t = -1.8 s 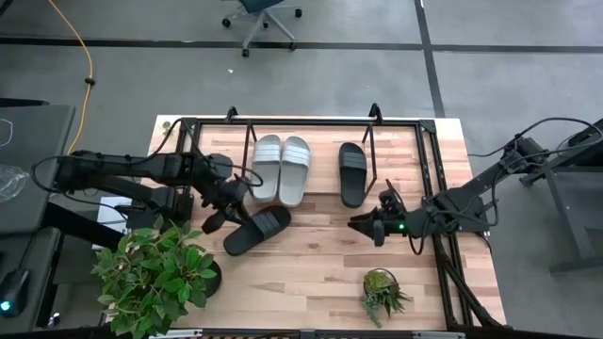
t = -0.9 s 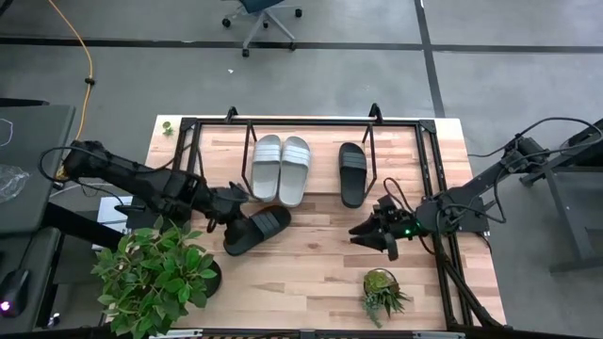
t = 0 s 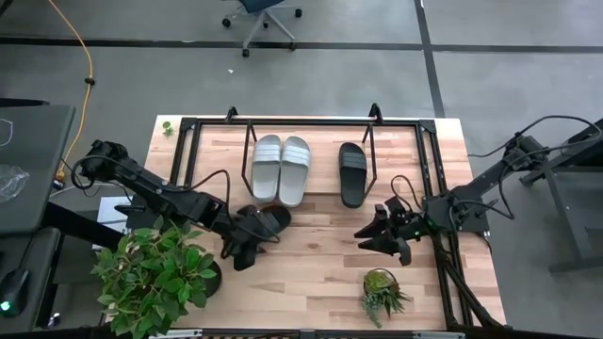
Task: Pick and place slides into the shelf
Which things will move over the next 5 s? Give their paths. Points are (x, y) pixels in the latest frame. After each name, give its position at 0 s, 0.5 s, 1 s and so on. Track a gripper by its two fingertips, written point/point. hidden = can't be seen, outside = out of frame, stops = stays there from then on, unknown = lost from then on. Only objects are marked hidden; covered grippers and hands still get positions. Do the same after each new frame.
robot's left gripper: (265, 241)/(265, 251) (258, 254)/(258, 254) (251, 224)/(251, 224) (253, 212)/(247, 220) (261, 221)/(254, 227) (262, 223)/(256, 229) (263, 225)/(257, 231) (266, 226)/(262, 230) stops
robot's right gripper: (357, 245)/(354, 237) (354, 233)/(353, 226) (353, 213)/(353, 208) (354, 203)/(356, 199) stops

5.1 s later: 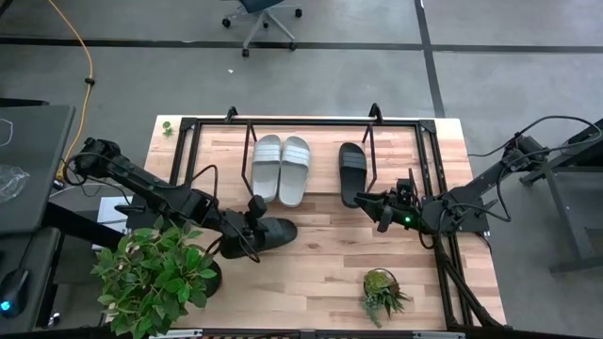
black slide sandal: (259, 237) (262, 235) (265, 231) (276, 212) (282, 185) (286, 176) (291, 178) (289, 179) (285, 184) (285, 187) (284, 190)
robot's left gripper: (267, 231)/(267, 231) (271, 228)/(271, 228) (273, 225)/(273, 225) (281, 203)/(281, 203) (286, 170)/(286, 170) (288, 164)/(288, 164) (294, 166)/(294, 167) (292, 169)/(292, 169) (288, 173)/(288, 173) (288, 182)/(288, 183) (288, 182)/(288, 183)
robot's right gripper: (354, 199)/(356, 195) (354, 199)/(356, 195) (353, 202)/(355, 198) (353, 202)/(355, 198) (350, 197)/(351, 194) (328, 194)/(329, 191) (318, 187)/(318, 185) (317, 182)/(318, 180) (318, 177)/(320, 176) stops

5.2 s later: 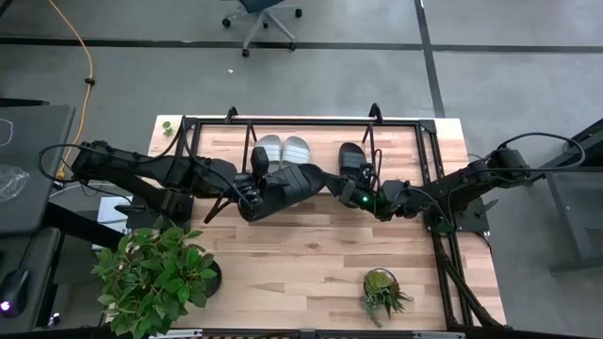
black slide sandal: (284, 191) (284, 191) (284, 190) (287, 190) (294, 189) (302, 190) (309, 191) (317, 192) (325, 192) stops
robot's left gripper: (288, 182)/(288, 183) (288, 182)/(287, 183) (287, 183)/(287, 183) (287, 174)/(285, 181) (286, 171)/(284, 180) (280, 167)/(279, 177) (275, 167)/(274, 179) (281, 170)/(280, 181) (290, 176)/(289, 186) (293, 177)/(293, 187) (297, 180)/(297, 189)
robot's right gripper: (317, 174)/(318, 174) (316, 176)/(317, 175) (316, 176)/(316, 176) (318, 176)/(318, 175) (330, 171)/(330, 170) (338, 173)/(338, 173) (346, 176)/(347, 176) (354, 174)/(354, 173) (357, 170)/(357, 170) (353, 167)/(353, 166) (351, 163)/(351, 162)

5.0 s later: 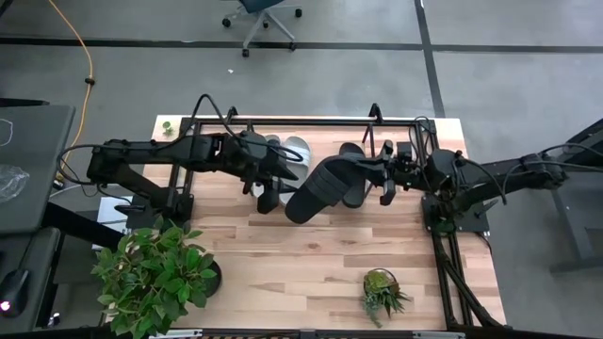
black slide sandal: (325, 188) (325, 188) (326, 186) (326, 186) (326, 187) (326, 187) (326, 186) (326, 185) (334, 169) (335, 158) (326, 148)
robot's left gripper: (297, 180)/(297, 189) (298, 173)/(299, 186) (301, 177)/(301, 194) (315, 183)/(313, 198) (314, 188)/(313, 196) (314, 188)/(313, 193) (314, 186)/(314, 190) (314, 185)/(314, 190) (324, 172)/(324, 177) (325, 160)/(325, 165) (318, 155)/(317, 160)
robot's right gripper: (351, 163)/(351, 162) (350, 163)/(350, 162) (351, 162)/(351, 161) (351, 161)/(351, 160) (351, 161)/(351, 160) (351, 161)/(351, 160) (351, 161)/(351, 159) (371, 152)/(372, 147) (386, 159)/(385, 154) (375, 185)/(373, 181) (374, 206)/(373, 202)

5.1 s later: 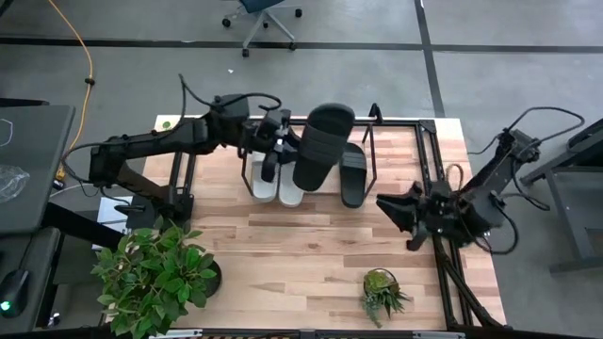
black slide sandal: (323, 146) (321, 135) (320, 133) (320, 130) (319, 127) (318, 126) (317, 124) (327, 116) (358, 121) (367, 140) (369, 160)
robot's left gripper: (314, 150)/(313, 155) (312, 140)/(312, 145) (312, 140)/(312, 144) (313, 137)/(311, 140) (313, 134)/(312, 138) (313, 135)/(312, 138) (312, 136)/(311, 140) (312, 145)/(310, 156) (310, 157)/(304, 169) (301, 166)/(294, 173) (263, 156)/(263, 157)
robot's right gripper: (376, 202)/(376, 197) (356, 191)/(360, 187) (310, 196)/(318, 186) (316, 186)/(327, 177) (312, 178)/(322, 169) (312, 173)/(318, 167) (311, 167)/(313, 165) (322, 160)/(323, 159) (350, 161)/(352, 159) (376, 184)/(378, 183) (368, 200)/(369, 199)

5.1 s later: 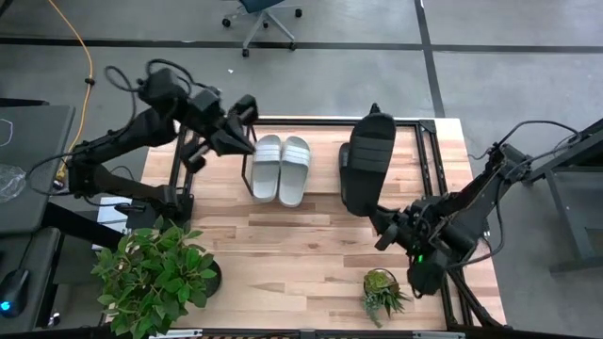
black slide sandal: (369, 164) (357, 179) (346, 189) (335, 195) (324, 193) (324, 192) (323, 188) (323, 180) (322, 177) stops
robot's left gripper: (255, 151)/(254, 152) (226, 146)/(226, 147) (233, 153)/(233, 153) (232, 155)/(232, 155) (232, 155)/(232, 156) (232, 155)/(232, 156) (230, 157)/(230, 157) stops
robot's right gripper: (365, 203)/(366, 203) (351, 220)/(352, 220) (340, 220)/(341, 220) (332, 227)/(332, 227) (324, 222)/(324, 223) (324, 218)/(324, 219) (321, 211)/(322, 212) (321, 205)/(322, 205) (320, 200)/(321, 201) stops

